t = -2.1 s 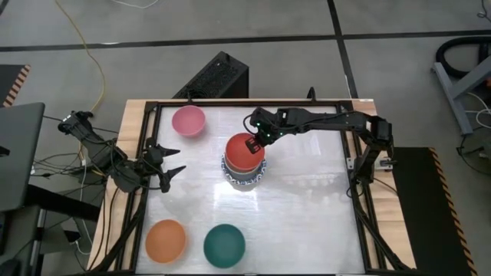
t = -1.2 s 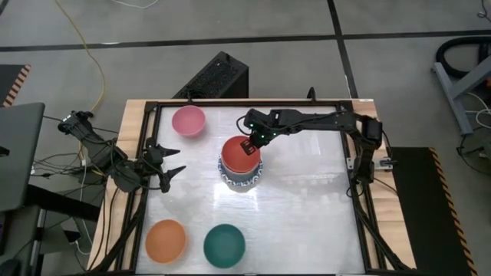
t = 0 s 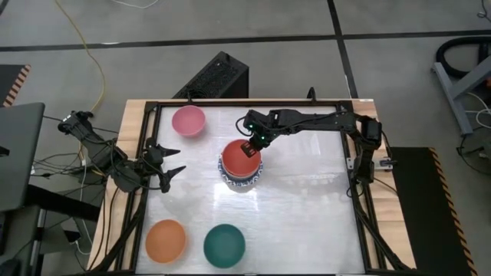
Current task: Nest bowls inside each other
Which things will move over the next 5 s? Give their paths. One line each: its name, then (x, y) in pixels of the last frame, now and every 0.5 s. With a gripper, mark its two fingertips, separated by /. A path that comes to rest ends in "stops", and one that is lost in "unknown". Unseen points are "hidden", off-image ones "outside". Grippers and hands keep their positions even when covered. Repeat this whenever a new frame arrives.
robot's left gripper: (181, 152)/(186, 166) (181, 152)/(186, 166) (181, 152)/(186, 166) (181, 152)/(186, 167) (182, 154)/(186, 169) (181, 153)/(186, 168) (182, 151)/(188, 166) (183, 148)/(191, 162) (190, 135)/(198, 148) (176, 122)/(188, 131) (171, 116)/(184, 123)
robot's right gripper: (251, 147)/(252, 146) (249, 150)/(253, 147) (246, 148)/(251, 144) (242, 138)/(246, 134) (252, 147)/(254, 145) (245, 141)/(247, 139) (242, 152)/(243, 149) (274, 159)/(274, 156) (290, 162)/(291, 159) (288, 152)/(289, 149) (282, 153)/(283, 150)

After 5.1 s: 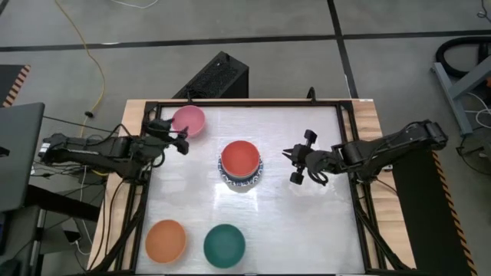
pink bowl: (189, 121) (189, 121) (189, 121) (189, 121) (186, 119) (183, 111) (196, 112) (211, 122) (223, 123) stops
robot's left gripper: (176, 118)/(188, 126) (188, 121)/(196, 132) (187, 126)/(193, 137) (183, 127)/(189, 138) (187, 134)/(187, 134) (192, 126)/(192, 126) (207, 133)/(207, 133) (212, 132)/(212, 132) (219, 128)/(219, 128) stops
robot's right gripper: (282, 153)/(283, 150) (282, 153)/(283, 151) (282, 154)/(283, 151) (281, 155)/(282, 152) (281, 156)/(282, 153) (282, 148)/(284, 146) (280, 138)/(282, 136) (266, 125)/(268, 123) (259, 113)/(261, 111) (240, 116)/(246, 108) (237, 114)/(246, 105)

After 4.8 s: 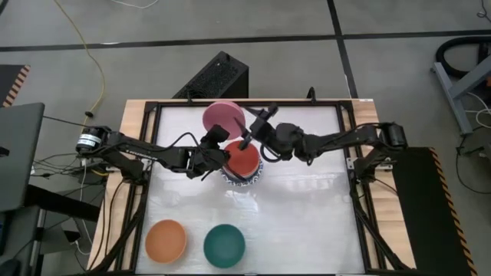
pink bowl: (224, 121) (226, 123) (228, 124) (230, 125) (231, 126) (247, 118) (285, 120) (302, 134) (288, 156) (294, 163) (300, 161)
robot's left gripper: (220, 125)/(220, 125) (220, 126)/(220, 126) (223, 127)/(222, 127) (227, 130)/(223, 133) (222, 133)/(222, 139) (199, 121)/(205, 133) (172, 120)/(175, 132) (171, 128)/(174, 139) (184, 141)/(187, 151) (177, 143)/(178, 153) (177, 143)/(178, 154)
robot's right gripper: (235, 116)/(244, 105) (239, 113)/(246, 106) (244, 112)/(244, 111) (243, 114)/(244, 114) (240, 113)/(240, 113) (253, 106)/(253, 105) (293, 105)/(293, 104) (307, 124)/(307, 123) (292, 142)/(292, 142) (298, 146)/(298, 145) (295, 146)/(295, 146)

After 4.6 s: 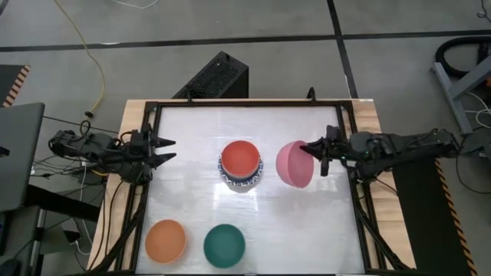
pink bowl: (295, 164) (301, 160) (307, 156) (304, 160) (303, 158) (280, 160) (259, 163) (253, 161) (250, 162) stops
robot's right gripper: (297, 147)/(297, 147) (297, 143)/(297, 143) (310, 139)/(310, 139) (307, 145)/(307, 144) (308, 142)/(308, 141) (284, 148)/(284, 148) (260, 145)/(260, 144) (256, 147)/(256, 146) (252, 151)/(252, 151) stops

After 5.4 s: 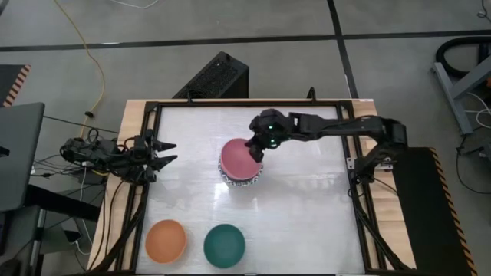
robot's left gripper: (176, 146)/(177, 156) (176, 146)/(177, 156) (176, 146)/(177, 156) (176, 146)/(177, 156) (177, 147)/(177, 156) (177, 150)/(177, 159) (178, 151)/(178, 160) (178, 153)/(178, 162) (178, 153)/(178, 162) (178, 156)/(178, 165) (179, 164)/(176, 173)
robot's right gripper: (244, 145)/(244, 145) (244, 145)/(244, 145) (244, 142)/(245, 141) (247, 142)/(247, 142) (246, 143)/(248, 141) (246, 144)/(249, 139) (244, 137)/(247, 133) (247, 140)/(248, 138) stops

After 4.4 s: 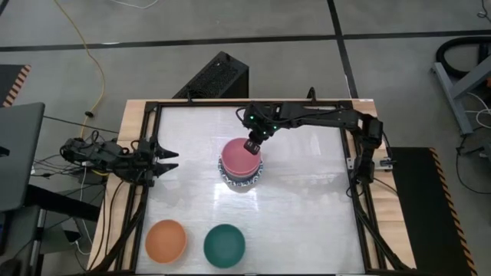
orange bowl: (166, 241) (166, 241) (166, 241) (166, 241) (166, 241) (166, 241) (166, 240) (166, 239) (166, 238) (170, 232) (183, 219)
robot's left gripper: (178, 155)/(178, 164) (178, 164)/(176, 173) (179, 164)/(177, 173) (178, 166)/(176, 175) (180, 172)/(178, 180) (176, 197)/(176, 204) (170, 211)/(169, 220) (167, 210)/(167, 220) (166, 214)/(166, 219) (171, 212)/(171, 212) (179, 198)/(179, 198)
robot's right gripper: (248, 141)/(249, 140) (248, 141)/(248, 140) (247, 144)/(248, 141) (246, 147)/(249, 139) (244, 142)/(246, 134) (252, 141)/(255, 133) (254, 139)/(256, 131) (253, 139)/(256, 131) (253, 143)/(255, 135) (252, 145)/(254, 137) (253, 140)/(256, 132)

